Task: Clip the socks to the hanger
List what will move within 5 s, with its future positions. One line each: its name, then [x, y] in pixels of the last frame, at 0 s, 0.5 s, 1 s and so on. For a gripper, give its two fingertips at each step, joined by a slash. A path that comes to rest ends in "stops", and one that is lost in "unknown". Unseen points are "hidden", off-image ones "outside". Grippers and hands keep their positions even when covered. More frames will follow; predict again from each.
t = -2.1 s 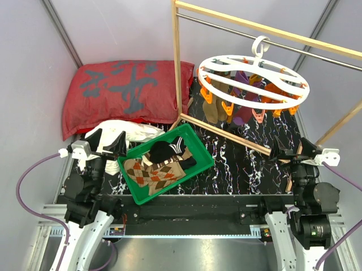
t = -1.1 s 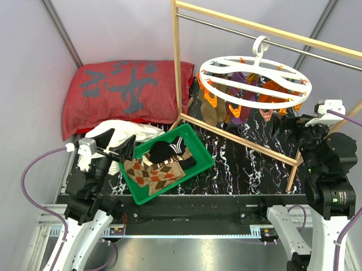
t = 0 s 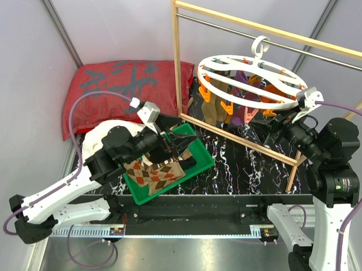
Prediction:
white round clip hanger: [252, 81] [249, 81] [249, 81] [250, 81] [246, 80] [242, 78] [242, 78] [241, 77] [238, 76] [235, 74] [234, 74]
robot's left gripper: [182, 119]/[197, 135] [205, 113]/[223, 129] [217, 101]/[239, 114] [204, 93]/[228, 98] [188, 83]/[212, 85] [177, 76]/[200, 76] [177, 76]/[199, 76] [176, 76]/[199, 76] [175, 77]/[198, 77] [163, 100]/[186, 106] [166, 133]/[184, 143]
robot's right gripper: [250, 120]/[267, 112] [244, 125]/[258, 116] [242, 128]/[256, 118] [243, 132]/[257, 121] [250, 139]/[268, 133] [276, 133]/[300, 134] [270, 118]/[289, 116] [269, 106]/[283, 104] [270, 107]/[275, 106] [264, 111]/[268, 110] [261, 113]/[265, 113]

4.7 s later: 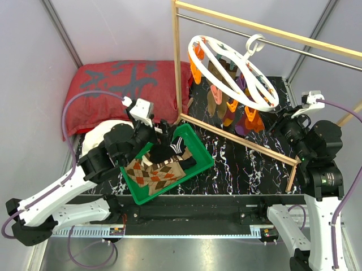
white round clip hanger: [234, 73] [235, 74] [236, 75] [237, 75] [238, 75] stops
brown argyle sock: [148, 171] [148, 171] [148, 171] [148, 171] [150, 168] [150, 170] [150, 171] [151, 171] [160, 162] [186, 156] [212, 149]
robot's left gripper: [155, 116]/[177, 125] [172, 152]/[184, 160] [172, 167]/[178, 171] [173, 171]/[174, 172] [174, 164]/[174, 164] [175, 165]/[175, 165] [175, 171]/[178, 174] [175, 173]/[175, 173] [171, 142]/[171, 142] [177, 121]/[177, 121] [216, 131]/[216, 131]

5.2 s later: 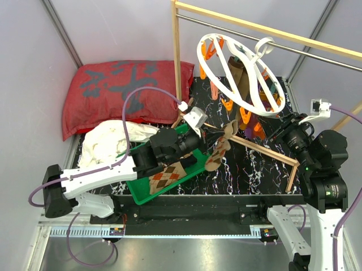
white round clip hanger: [240, 75] [239, 73] [238, 72] [238, 72] [244, 78] [243, 77] [244, 77] [246, 79] [248, 77] stops
brown argyle sock: [222, 146] [232, 151] [239, 145] [241, 145] [250, 144] [249, 143] [266, 142] [267, 141] [264, 144] [265, 142] [263, 145]
robot's left gripper: [224, 132]/[224, 132] [238, 133]/[238, 133] [242, 132]/[242, 132] [248, 131]/[248, 131] [250, 134]/[250, 134] [252, 134]/[253, 134] [251, 130]/[256, 135] [249, 127]/[256, 135] [253, 126]/[261, 138] [255, 125]/[259, 131] [257, 125]/[258, 128]
robot's right gripper: [260, 117]/[263, 117] [259, 116]/[262, 117] [259, 116]/[261, 117] [259, 116]/[261, 117] [256, 121]/[269, 123] [262, 129]/[278, 124] [251, 118]/[263, 113] [262, 110]/[266, 110] [256, 116]/[258, 116] [251, 118]/[253, 117] [248, 119]/[258, 117]

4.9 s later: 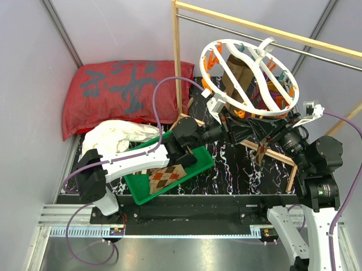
white round clip hanger: [249, 77] [250, 76] [248, 75] [246, 74] [244, 73] [244, 72] [242, 71] stops
brown argyle sock: [262, 146] [265, 141] [265, 141] [263, 139] [260, 138] [261, 137] [261, 135] stops
robot's left gripper: [257, 125]/[259, 128] [257, 125]/[260, 128] [255, 121]/[258, 124] [258, 119]/[261, 122] [257, 120]/[261, 123] [258, 120]/[261, 123] [258, 120]/[261, 123] [234, 134]/[248, 149] [183, 144]/[195, 154] [170, 165]/[175, 170] [172, 170]/[177, 175]
robot's right gripper: [249, 119]/[256, 117] [254, 117]/[267, 116] [252, 114]/[265, 114] [254, 112]/[267, 113] [256, 112]/[266, 113] [257, 111]/[266, 112] [261, 110]/[264, 111] stops

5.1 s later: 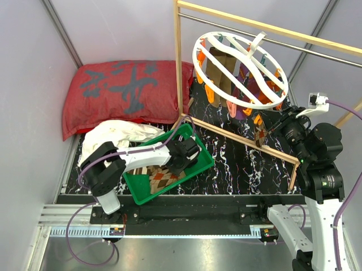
brown argyle sock: [166, 177] [175, 167] [175, 157] [172, 161] [172, 163] [172, 162] [171, 153] [168, 139] [170, 137] [166, 155] [164, 159]
robot's left gripper: [174, 172]/[175, 173] [176, 155]/[176, 155] [172, 144]/[173, 144] [175, 151]/[175, 152] [180, 149]/[183, 152] [184, 147]/[188, 151] [183, 149]/[183, 149] [167, 119]/[167, 120] [167, 113]/[167, 114] [163, 147]/[165, 148] [165, 149]/[168, 150]

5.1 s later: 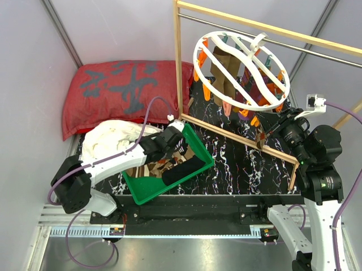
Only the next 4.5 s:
brown argyle sock: [164, 159] [164, 154] [163, 156] [165, 159] [165, 159] [165, 159] [164, 158] [162, 152] [173, 134] [215, 139]
robot's left gripper: [166, 150]/[167, 150] [163, 136]/[163, 136] [174, 147]/[174, 147] [175, 140]/[182, 145] [176, 151]/[179, 154] [177, 149]/[180, 152] [176, 149]/[178, 151] [169, 139]/[169, 139] [172, 121]/[172, 121] [221, 128]/[221, 128]

